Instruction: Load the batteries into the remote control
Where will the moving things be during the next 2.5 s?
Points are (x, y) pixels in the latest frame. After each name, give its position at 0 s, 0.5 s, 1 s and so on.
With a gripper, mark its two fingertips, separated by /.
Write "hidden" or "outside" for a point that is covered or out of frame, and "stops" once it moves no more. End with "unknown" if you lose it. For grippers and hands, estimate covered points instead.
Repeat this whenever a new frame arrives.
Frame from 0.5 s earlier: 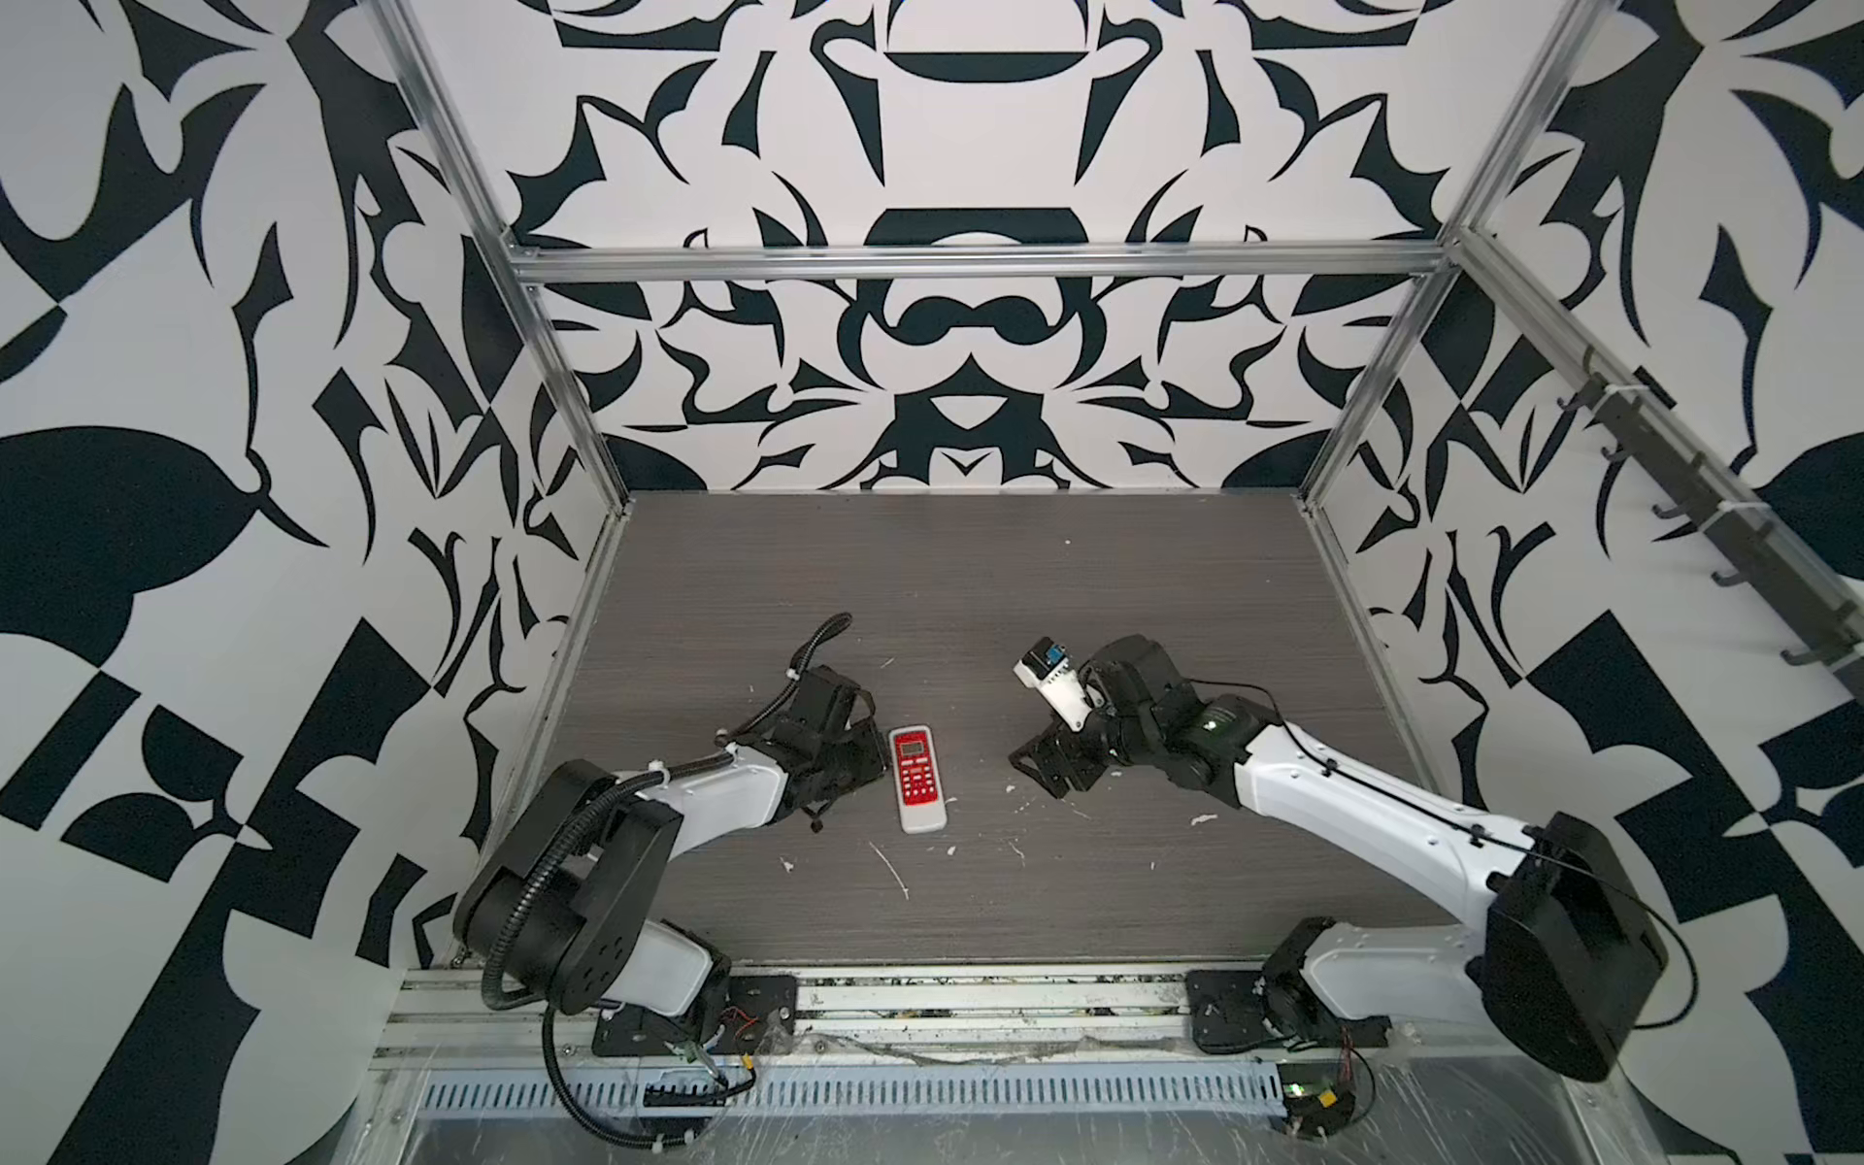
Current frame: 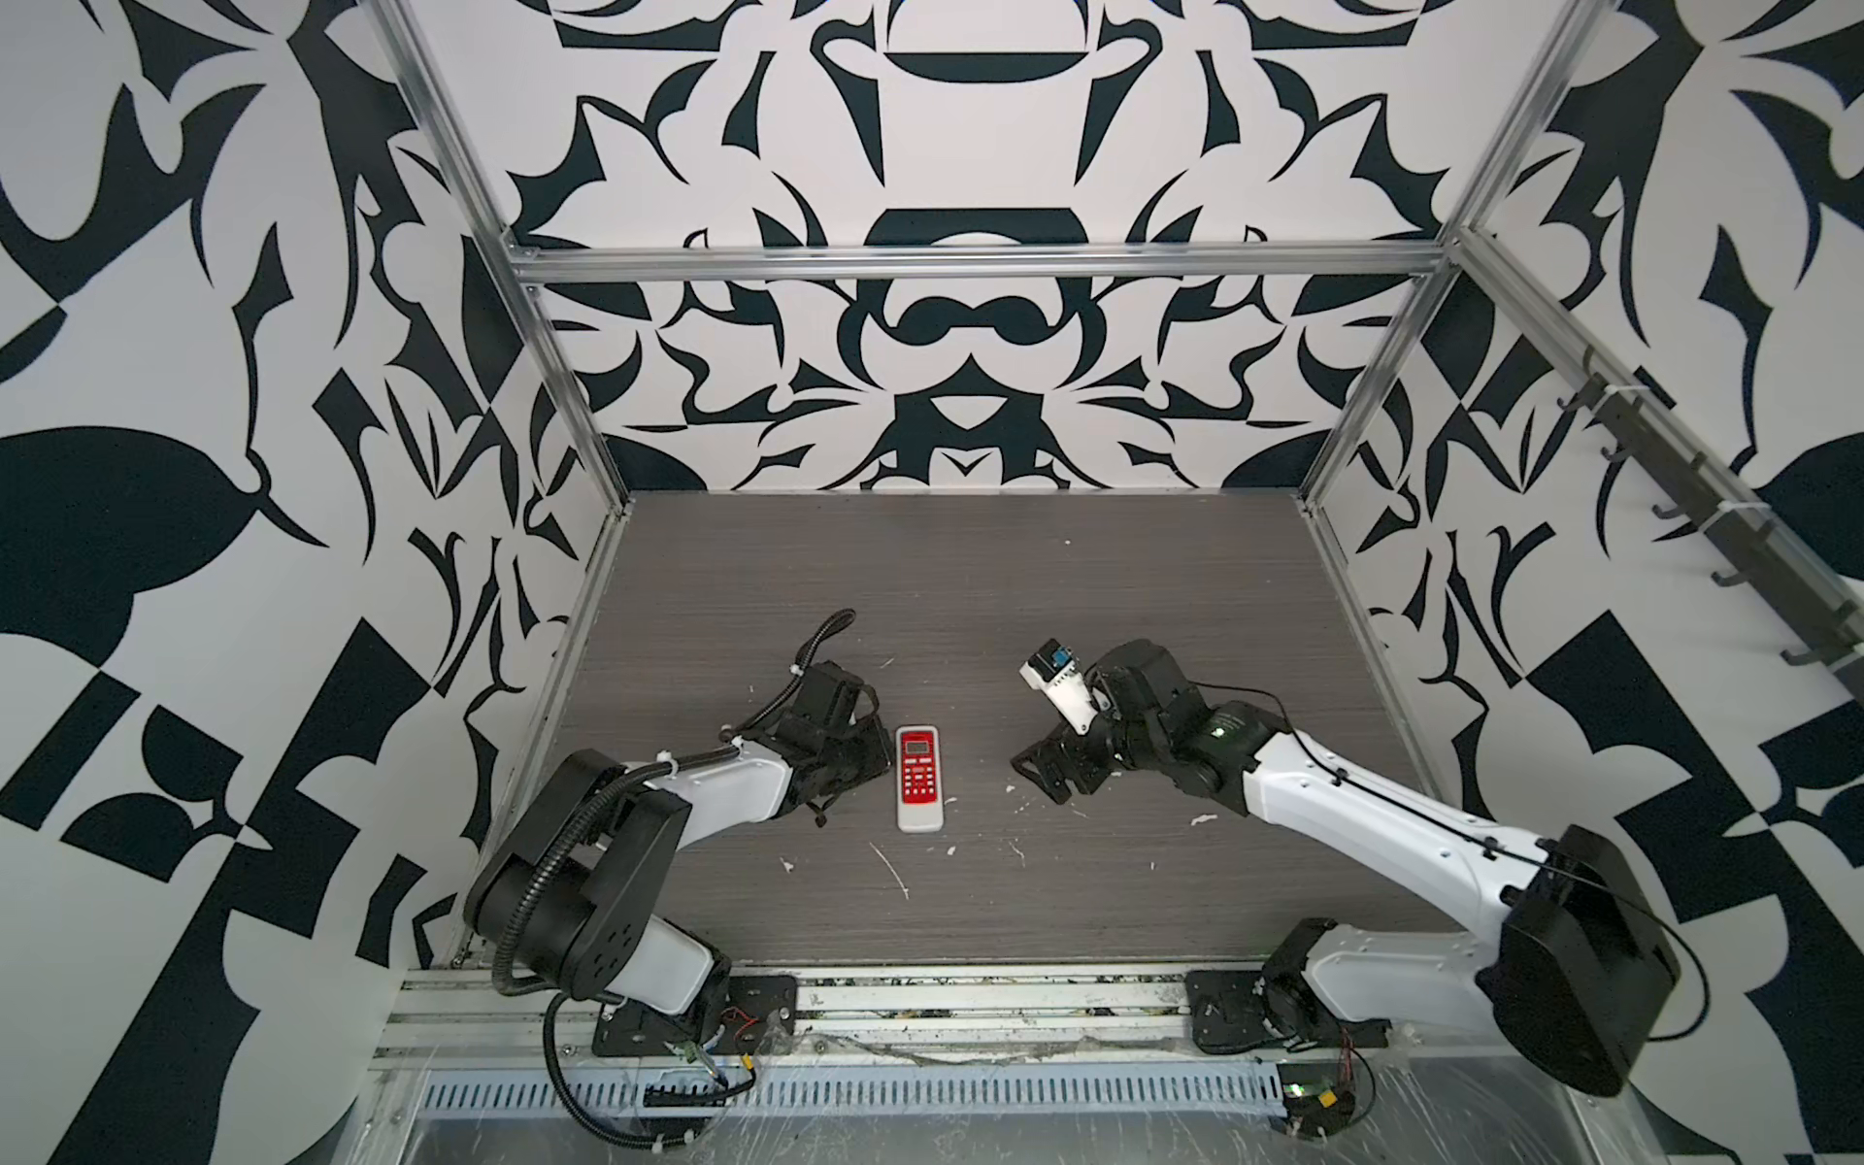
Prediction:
robot's left gripper: (881, 754)/(892, 748) (775, 729)/(843, 701) (641, 724)/(715, 681) (645, 718)/(721, 692) (655, 681)/(729, 660) (654, 670)/(728, 650)
robot's right gripper: (1015, 763)/(1060, 716) (1089, 728)/(1158, 690) (1183, 690)/(1268, 688) (1170, 695)/(1248, 688) (1183, 670)/(1261, 672) (1195, 667)/(1271, 675)

